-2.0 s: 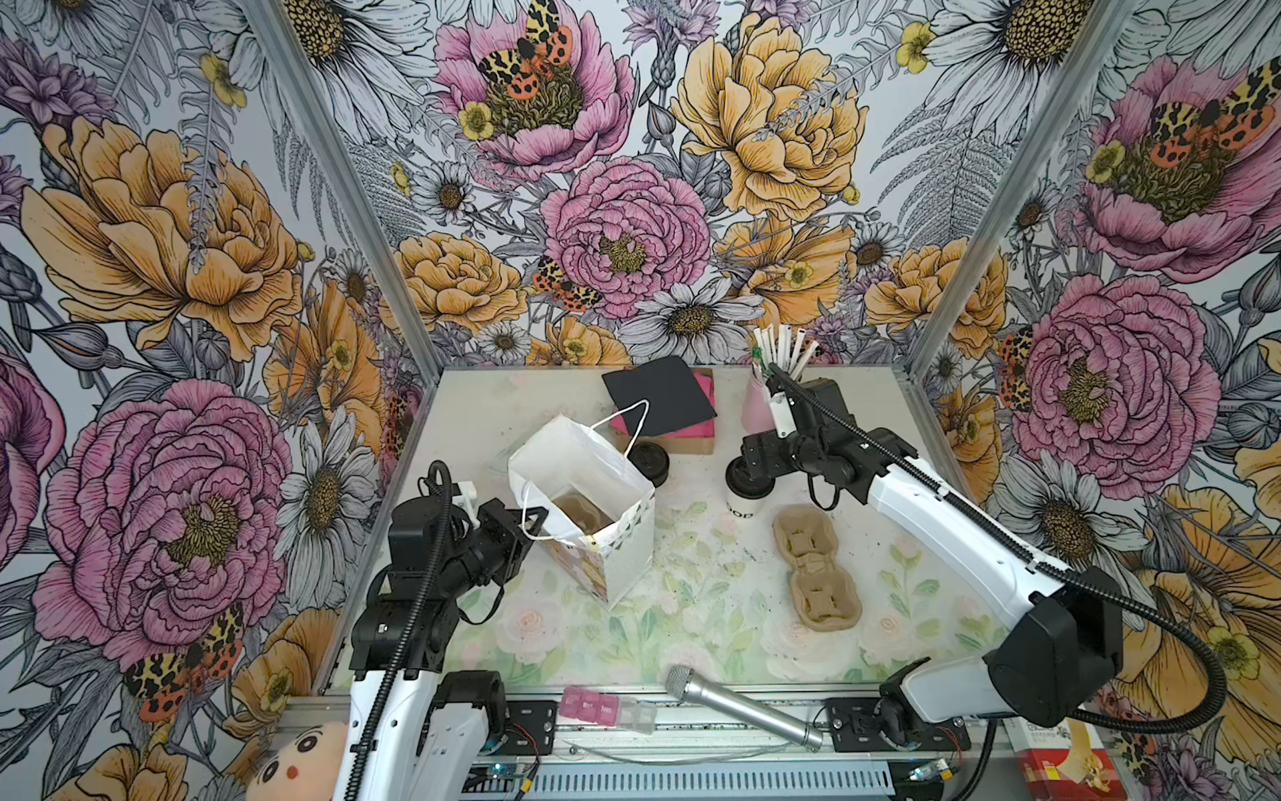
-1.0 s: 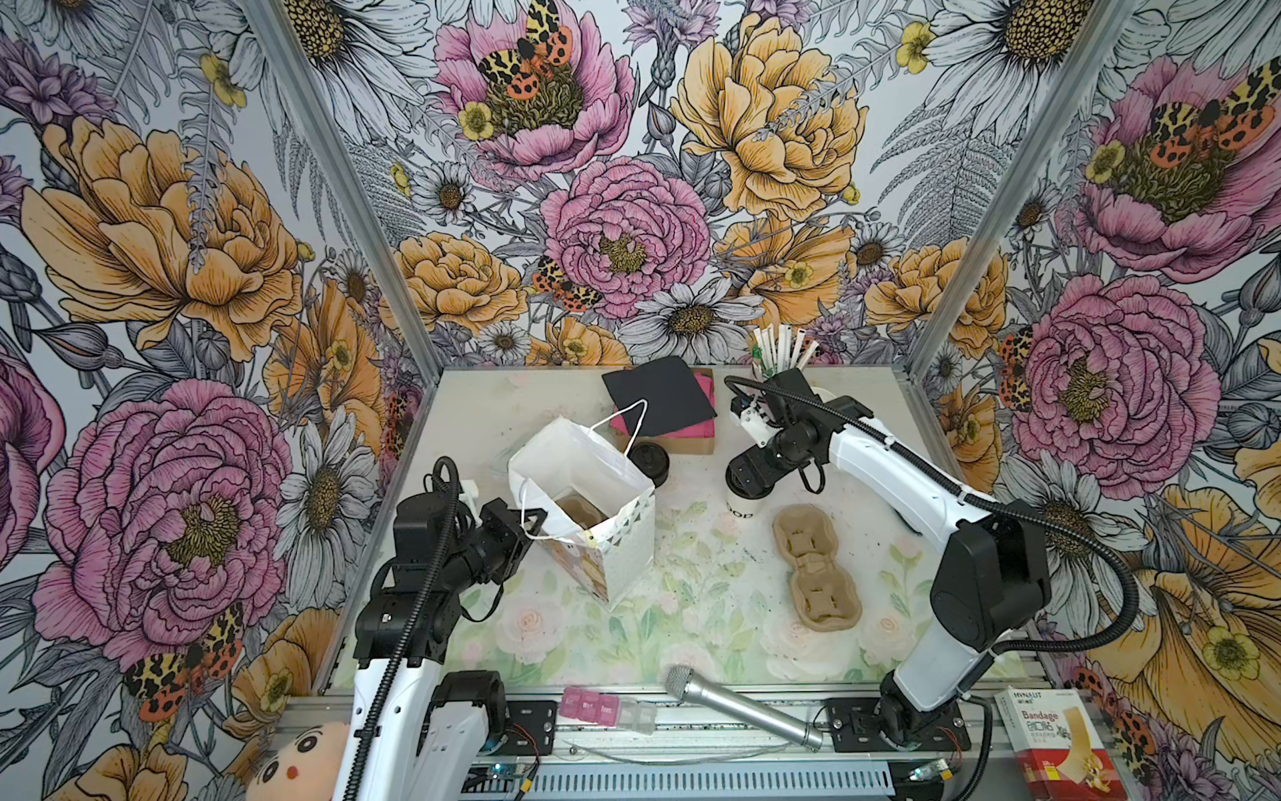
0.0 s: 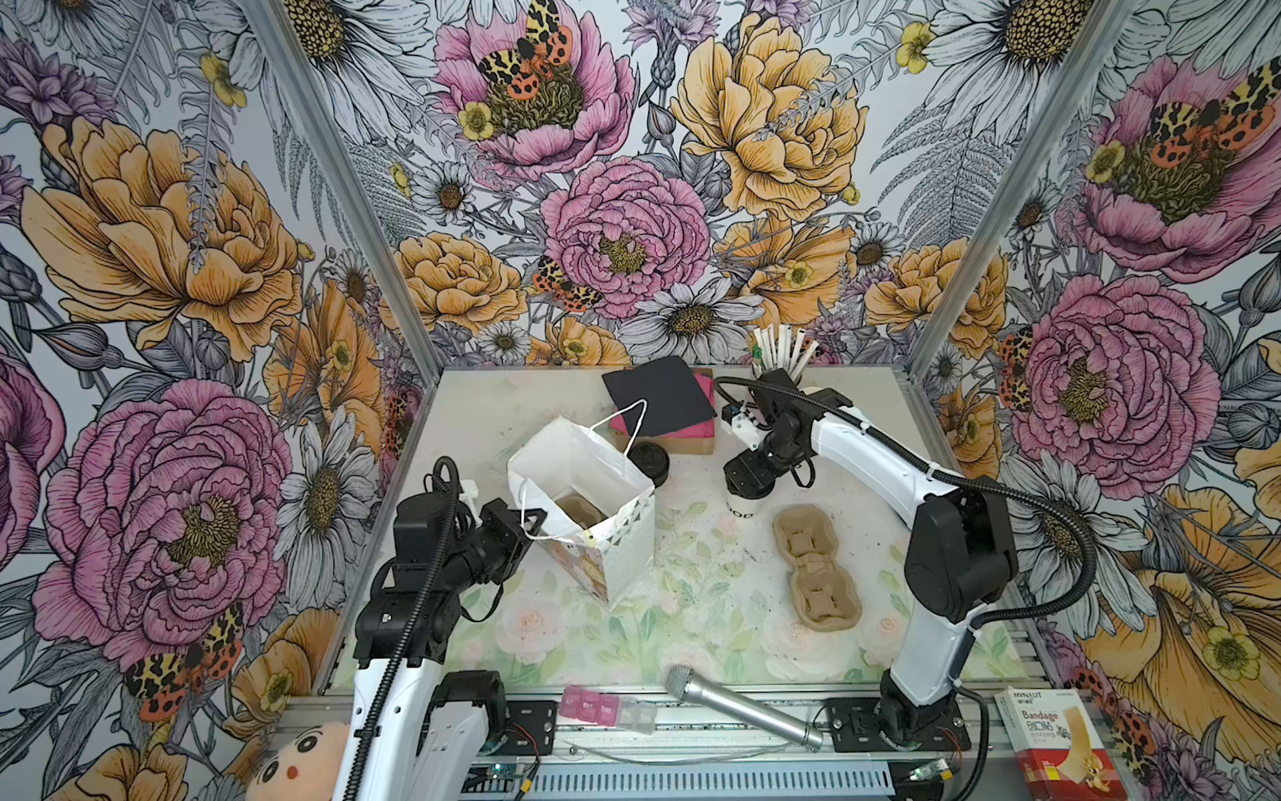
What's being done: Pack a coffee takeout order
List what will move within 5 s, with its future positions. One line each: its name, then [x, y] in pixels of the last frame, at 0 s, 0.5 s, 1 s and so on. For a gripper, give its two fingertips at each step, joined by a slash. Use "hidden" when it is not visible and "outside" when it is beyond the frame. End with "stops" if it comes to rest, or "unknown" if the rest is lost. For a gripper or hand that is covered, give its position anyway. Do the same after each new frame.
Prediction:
white coffee cup with black lid: [747, 489] [747, 489] [747, 485] [748, 483] [737, 467] [723, 448] [702, 439] [667, 449] [638, 455] [609, 468] [596, 484]
right gripper: [755, 499]/[725, 473] [753, 499]/[726, 474] [753, 495]/[727, 473] [754, 493]/[728, 471] [744, 483]/[720, 457] [731, 471]/[709, 440] [716, 467]/[694, 433] [679, 477]/[657, 441] [648, 483]/[628, 445] [615, 495]/[599, 458] [602, 508]/[586, 472]

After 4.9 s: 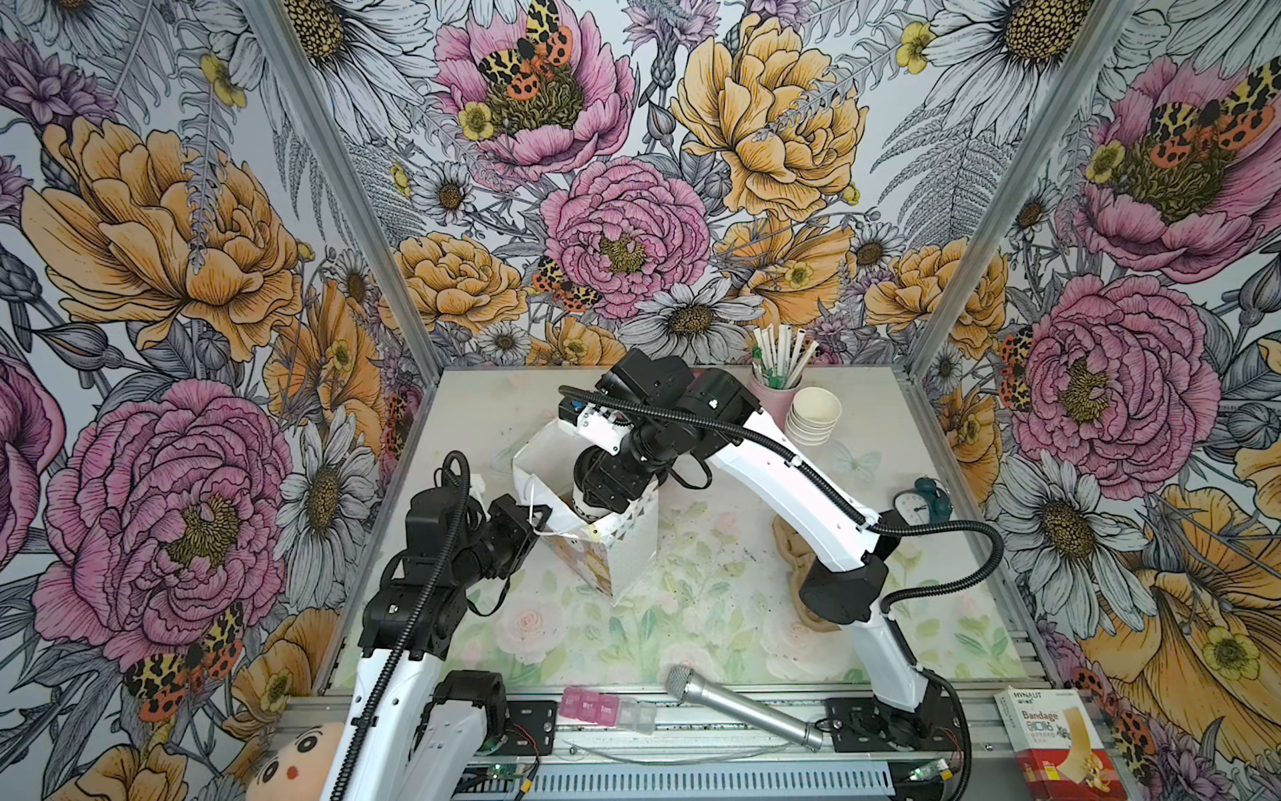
white coffee cup with black lid: [596, 483] [595, 489] [595, 496] [596, 505] [598, 509] hidden hidden hidden hidden hidden hidden
right gripper: [602, 507]/[586, 471] [599, 512]/[582, 478] [596, 518]/[578, 486] [601, 525]/[580, 495] [601, 527]/[580, 499] [596, 531]/[574, 503] [600, 536]/[578, 509] [604, 540]/[582, 514] [608, 542]/[586, 516] stops

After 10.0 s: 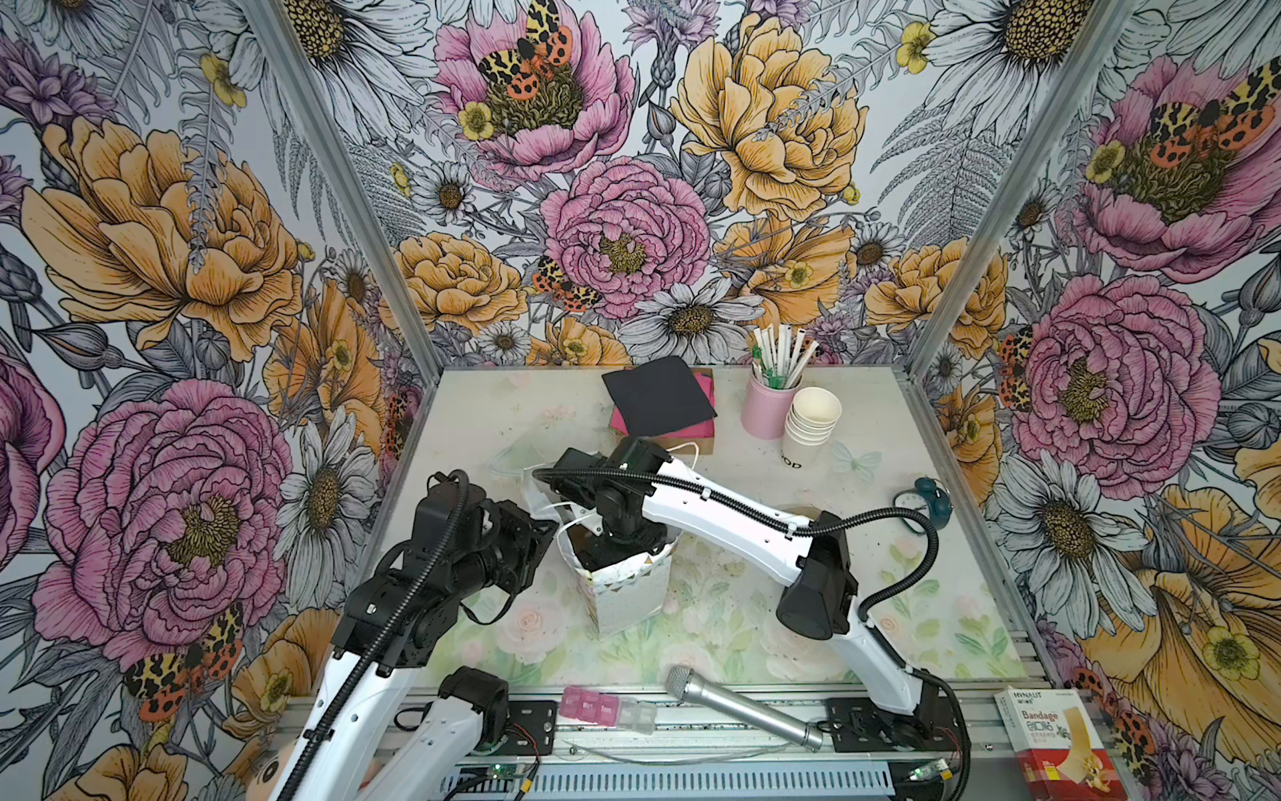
patterned paper bag with white handles: [606, 543] [596, 539] [596, 531] [595, 529] [593, 530] [592, 535] [596, 537] [601, 538] [607, 540] [625, 548] [637, 553]
left gripper: [558, 523]/[558, 527] [544, 531]/[546, 535] [554, 525]/[556, 529] [553, 523]/[555, 527] [551, 524]/[553, 528] [539, 517]/[542, 521] [527, 498]/[531, 502] [518, 475]/[521, 479] [521, 455]/[521, 461] [537, 464]/[537, 470] [553, 475]/[553, 481]
right gripper: [611, 563]/[588, 539] [605, 559]/[582, 535] [608, 551]/[586, 527] [608, 551]/[586, 527] [608, 552]/[586, 528] [606, 556]/[584, 532] [607, 558]/[585, 534] [610, 559]/[588, 535] [615, 562]/[593, 538] [640, 574]/[615, 553] [657, 583]/[631, 563]

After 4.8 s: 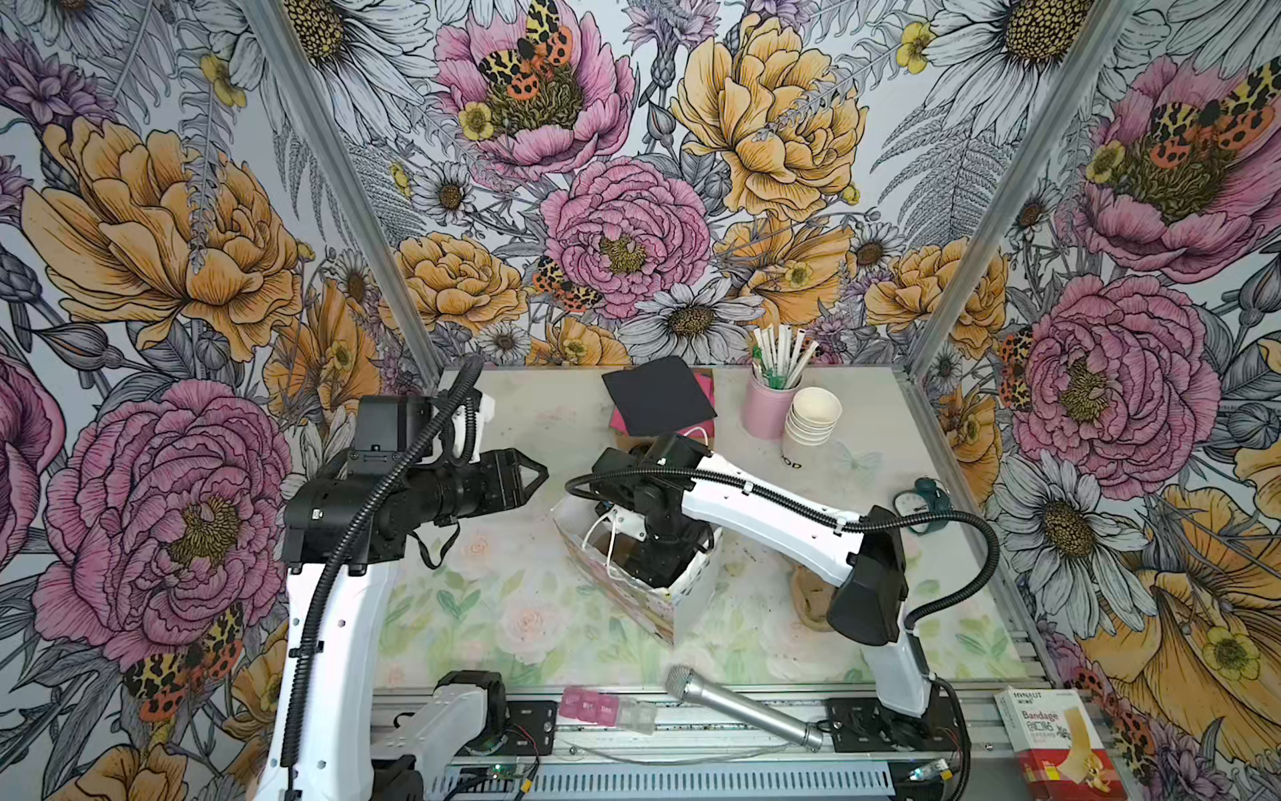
left gripper: [546, 471]/[546, 477] [566, 483]/[566, 489] [570, 485]/[570, 491] [575, 487]/[575, 494] [577, 488]/[577, 499] [569, 489]/[569, 510] [563, 499]/[563, 516] stops

